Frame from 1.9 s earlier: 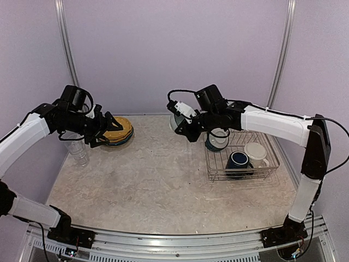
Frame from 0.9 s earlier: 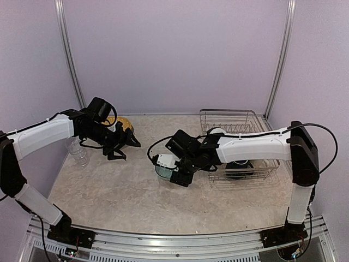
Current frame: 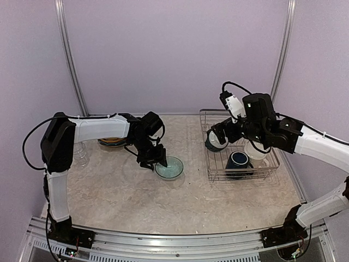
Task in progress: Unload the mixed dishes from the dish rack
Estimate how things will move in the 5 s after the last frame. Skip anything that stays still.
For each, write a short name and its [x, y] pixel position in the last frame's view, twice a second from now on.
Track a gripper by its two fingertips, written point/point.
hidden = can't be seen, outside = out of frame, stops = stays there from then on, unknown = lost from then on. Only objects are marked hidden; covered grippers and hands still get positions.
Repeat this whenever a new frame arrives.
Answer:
light green bowl: [169, 168] [169, 168] [159, 159] [150, 137] [151, 140] stops
dark teal and white bowl: [216, 140] [216, 140] [216, 140] [216, 140] [216, 140] [216, 140] [216, 140] [217, 140] [225, 144] [234, 146] [234, 148]
robot's left gripper: [154, 168]/[167, 166] [155, 171]/[160, 170] [149, 163]/[150, 163] [140, 141]/[141, 141] [141, 144]/[144, 144] [132, 140]/[145, 136] [127, 148]/[145, 143] [130, 152]/[148, 146] [133, 152]/[151, 146] [138, 151]/[156, 145] [139, 150]/[157, 145]
robot's right gripper: [212, 128]/[233, 117] [226, 123]/[247, 120] [229, 123]/[249, 124] [228, 128]/[248, 128] [225, 134]/[243, 135] [223, 137]/[241, 138] [212, 123]/[231, 124] [207, 131]/[226, 127] [217, 141]/[237, 136] [225, 144]/[246, 142] [227, 140]/[247, 149]

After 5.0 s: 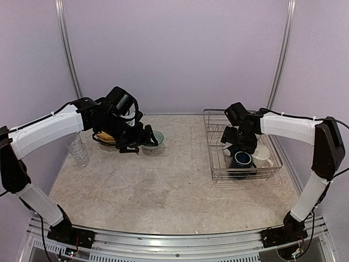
dark teal and white bowl: [234, 148] [231, 147] [231, 146] [231, 145] [230, 143] [231, 133] [213, 133] [182, 145] [169, 151] [166, 151] [163, 151]
robot's left gripper: [139, 150]/[157, 145] [139, 151]/[157, 145] [139, 151]/[157, 146] [139, 152]/[157, 146] [139, 153]/[157, 147] [140, 152]/[159, 147] [141, 153]/[159, 148] [143, 149]/[162, 142] [147, 153]/[159, 150] [151, 153]/[159, 151] [152, 156]/[154, 156]
robot's right gripper: [227, 140]/[247, 149] [233, 140]/[244, 147] [237, 145]/[243, 147] [235, 144]/[244, 147] [239, 146]/[241, 146] [243, 135]/[244, 135] [231, 125]/[232, 125] [189, 139]/[190, 139] [175, 149]/[177, 149] [177, 149]/[178, 149] [171, 148]/[177, 147]

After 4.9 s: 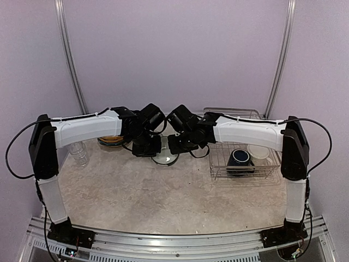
dark teal and white bowl: [165, 151] [158, 149] [147, 129] [149, 131] [151, 133] [151, 135] stops
robot's left gripper: [153, 155]/[155, 155] [146, 154]/[148, 153] [133, 136]/[135, 135] [140, 138]/[142, 137] [141, 137]/[142, 137] [141, 140]/[145, 139] [137, 138]/[149, 135] [132, 124]/[149, 118] [135, 132]/[155, 126] [146, 136]/[165, 129] [146, 138]/[165, 130]
robot's right gripper: [174, 147]/[176, 147] [165, 142]/[182, 139] [186, 124]/[207, 121] [197, 126]/[218, 124] [200, 126]/[221, 124] [203, 121]/[225, 120] [207, 120]/[229, 118] [219, 125]/[242, 122] [236, 156]/[257, 153] [234, 159]/[251, 159] [226, 151]/[241, 152]

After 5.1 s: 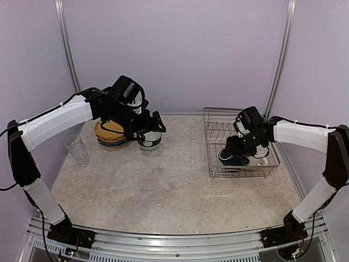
navy blue mug: [232, 159] [227, 160] [222, 160] [223, 160] [224, 152] [228, 138] [204, 122] [180, 135] [178, 140] stops
robot's left gripper: [145, 138]/[165, 131] [146, 139]/[166, 132] [147, 140]/[166, 132] [147, 140]/[167, 132] [147, 139]/[167, 132] [142, 138]/[162, 131] [126, 137]/[146, 127] [121, 138]/[141, 128] [120, 139]/[140, 128] [122, 139]/[141, 128] [126, 142]/[146, 131]
robot's right gripper: [225, 151]/[240, 152] [218, 144]/[235, 147] [229, 151]/[243, 157] [221, 152]/[228, 157] [221, 148]/[222, 149] [226, 129]/[226, 129] [198, 118]/[199, 118] [174, 134]/[174, 134] [171, 140]/[173, 140] [167, 134]/[179, 128] [208, 128]/[224, 121]

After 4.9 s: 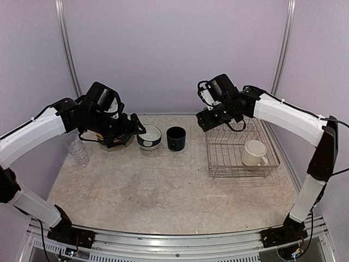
cream mug: [254, 153] [254, 153] [254, 153] [253, 150] [249, 149] [242, 150] [238, 153] [238, 153] [238, 151] stops
robot's left gripper: [126, 142]/[145, 131] [132, 141]/[151, 131] [134, 141]/[153, 131] [134, 141]/[153, 131] [134, 140]/[153, 130] [136, 136]/[152, 122] [138, 138]/[153, 123] [140, 138]/[155, 123] stops
robot's right gripper: [200, 124]/[217, 117] [251, 146]/[266, 144] [258, 157]/[269, 158] [256, 161]/[260, 161] [255, 154]/[258, 155] [247, 138]/[249, 139] [245, 144]/[247, 145] [244, 148]/[246, 148] [242, 159]/[251, 159] [236, 147]/[249, 148] [238, 143]/[254, 139]

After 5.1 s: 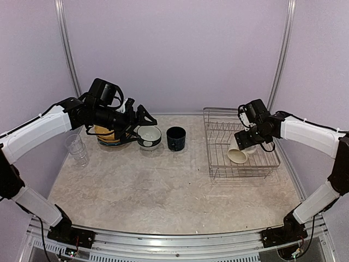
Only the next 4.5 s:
cream mug: [240, 150] [249, 153] [253, 154] [256, 154] [255, 153] [257, 150] [242, 140] [210, 127] [176, 147] [171, 160]
robot's left gripper: [141, 137]/[156, 123] [142, 139]/[157, 125] [141, 140]/[156, 126] [141, 140]/[157, 126] [141, 140]/[157, 126] [141, 140]/[157, 126] [141, 140]/[156, 126] [131, 138]/[146, 123] [114, 132]/[130, 117] [114, 133]/[129, 118]
robot's right gripper: [237, 143]/[254, 137] [237, 158]/[250, 146] [245, 158]/[258, 145] [252, 155]/[266, 143] [256, 149]/[264, 143] [261, 142]/[262, 141] [250, 131]/[252, 131] [219, 117]/[220, 117] [184, 138]/[185, 138] [180, 152]/[181, 152]

